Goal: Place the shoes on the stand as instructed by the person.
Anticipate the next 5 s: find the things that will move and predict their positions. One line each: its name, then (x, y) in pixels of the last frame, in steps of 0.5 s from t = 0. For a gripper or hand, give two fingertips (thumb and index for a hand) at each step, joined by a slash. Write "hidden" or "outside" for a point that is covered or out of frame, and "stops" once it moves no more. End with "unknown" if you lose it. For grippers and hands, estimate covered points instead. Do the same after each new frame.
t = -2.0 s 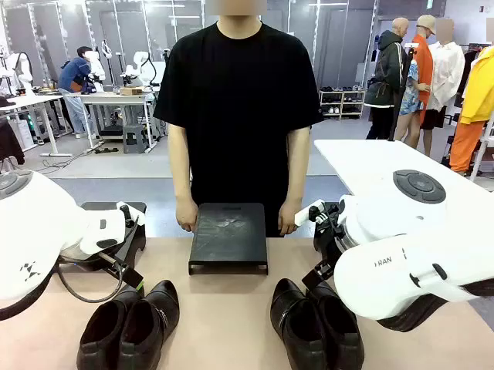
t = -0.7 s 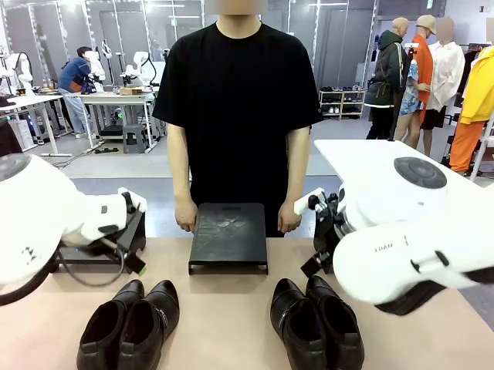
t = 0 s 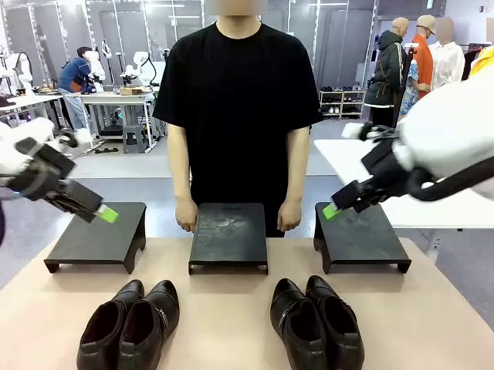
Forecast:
hand on the left: (196, 227)/(193, 232) (197, 227)/(194, 232) (197, 227)/(194, 232) (198, 226)/(194, 231) (194, 215)/(190, 221) (183, 178)/(179, 186) (195, 176)/(195, 190) (208, 173)/(211, 193) (205, 172)/(208, 192) (203, 170)/(205, 190) (208, 168)/(208, 188)
hand on the right: (279, 227)/(283, 232) (277, 227)/(282, 232) (277, 227)/(282, 232) (279, 227)/(283, 232) (282, 227)/(287, 232) (289, 226)/(293, 232) (284, 221)/(289, 226) (280, 215)/(284, 220) (279, 217)/(283, 222) (278, 218)/(282, 224) (283, 219)/(286, 224)
robot's left gripper: (114, 220)/(95, 219) (12, 207)/(18, 223) outside outside outside outside outside outside outside outside outside
robot's right gripper: (354, 211)/(327, 215) (425, 209)/(418, 187) outside outside outside stops

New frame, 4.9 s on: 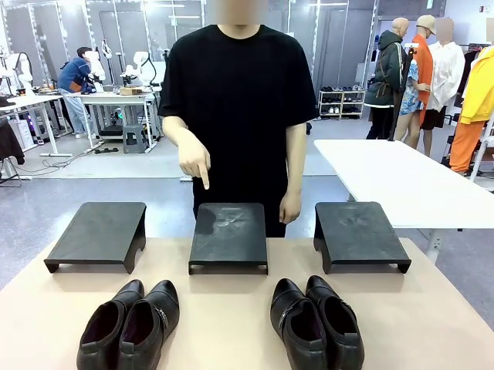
hand on the left: (208, 169)/(208, 189) (211, 166)/(208, 185) (215, 166)/(212, 185) (218, 167)/(216, 187) (211, 167)/(211, 187) stops
hand on the right: (280, 219)/(284, 224) (292, 220)/(296, 224) (298, 218)/(303, 223) (291, 219)/(295, 224) (280, 223)/(285, 227) stops
robot's left gripper: outside (28, 238)/outside (74, 284)/(34, 283) (102, 302)/(56, 302) (126, 309)/(80, 313) (140, 314)/(95, 317) (145, 322)/(101, 325) (143, 332)/(109, 333) (138, 338)/(119, 338) (129, 338)/(125, 338) (129, 338)/(125, 338)

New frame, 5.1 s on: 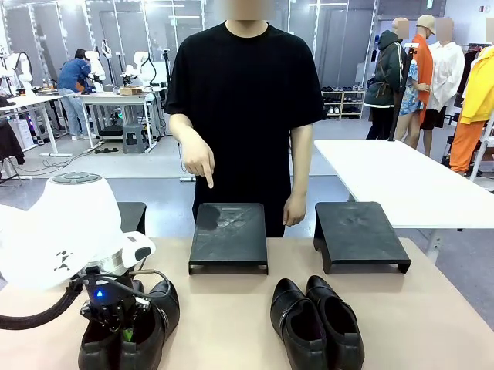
pair of black dress shoes: (128, 328) (145, 299) (163, 270) (183, 244) (207, 223) (227, 207) (228, 213) (228, 219) (229, 222) stops
robot's left gripper: (129, 338)/(125, 338) (134, 325)/(130, 325) (148, 280)/(145, 280) (187, 242)/(184, 242) (208, 218)/(205, 218) (227, 212)/(224, 211) (229, 217)/(227, 217) (229, 222)/(226, 222) (231, 224)/(228, 224) (231, 225)/(228, 224) (244, 222)/(216, 221)

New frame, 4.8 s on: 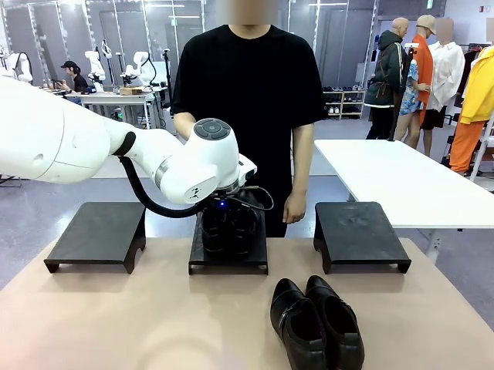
hand on the left: (215, 170)/(215, 189) (215, 170)/(215, 189) (209, 174)/(208, 192) (200, 180)/(197, 195) (199, 201)/(195, 209) (201, 212)/(197, 218) (206, 211)/(200, 219) (210, 210)/(205, 218) (213, 209)/(208, 217) (209, 214)/(203, 222) (200, 223)/(195, 231)
hand on the right: (284, 220)/(288, 224) (285, 221)/(289, 225) (284, 222)/(288, 226) (282, 222)/(286, 227) (283, 222)/(287, 227) (286, 222)/(291, 227) (291, 222)/(295, 227) (294, 224)/(298, 229) (295, 226)/(299, 230) (292, 222)/(296, 227) (282, 218)/(286, 223)
robot's left gripper: (238, 224)/(221, 223) (241, 221)/(220, 220) (246, 217)/(216, 216) (246, 217)/(216, 217) (246, 217)/(216, 217) (246, 217)/(216, 216) (240, 189)/(207, 192) (198, 181)/(167, 191) (115, 176)/(97, 202) (6, 214)/(14, 248) outside

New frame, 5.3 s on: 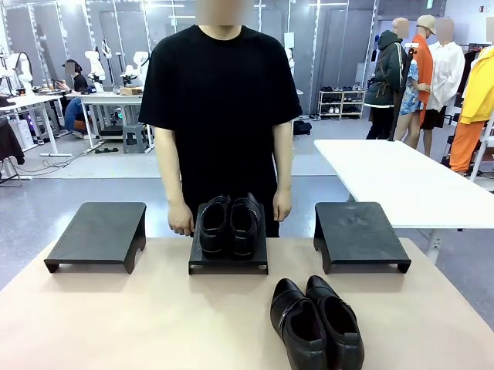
hand on the left: (193, 227)/(189, 236) (191, 229)/(186, 237) (189, 232)/(185, 239) (186, 232)/(182, 240) (184, 233)/(180, 241) (190, 231)/(186, 239) (198, 228)/(194, 235) (197, 226)/(193, 232) (200, 224)/(195, 231) stops
hand on the right: (275, 217)/(279, 222) (300, 164)/(310, 170) (309, 164)/(328, 166) (305, 168)/(328, 177) (302, 169)/(324, 180) (305, 169)/(325, 181) (308, 167)/(326, 182) (310, 169)/(327, 185) stops
robot's right gripper: outside outside outside outside outside outside (464, 209)/(431, 186) (414, 237)/(371, 224) (382, 269)/(336, 264) (356, 289)/(312, 289) (350, 306)/(308, 309)

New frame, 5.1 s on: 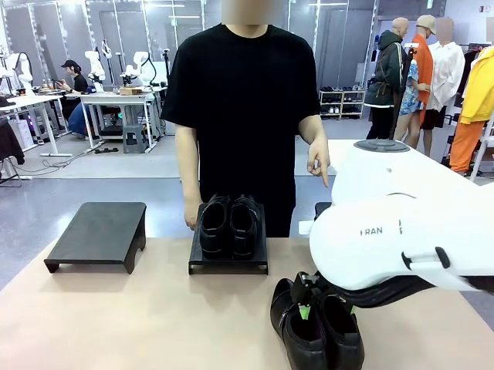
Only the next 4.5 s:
pair of black dress shoes: (317, 325) (317, 325) (317, 325) (317, 325) (320, 321) (323, 315) (332, 298) (342, 279) (352, 260) (372, 231)
hand on the right: (310, 170)/(327, 187) (311, 169)/(328, 186) (310, 168)/(328, 185) (309, 168)/(326, 185) (309, 168)/(326, 185) (309, 167)/(326, 184) (309, 166)/(326, 182) (308, 164)/(326, 180) (307, 162)/(326, 177) (306, 160)/(325, 174)
robot's right gripper: (349, 310)/(306, 313) (344, 325)/(303, 330) (330, 343)/(316, 345) (324, 345)/(323, 346) (326, 345)/(322, 345) (330, 336)/(326, 336) (357, 296)/(353, 296) (364, 269)/(360, 269) (364, 274)/(360, 274) (372, 257)/(368, 257)

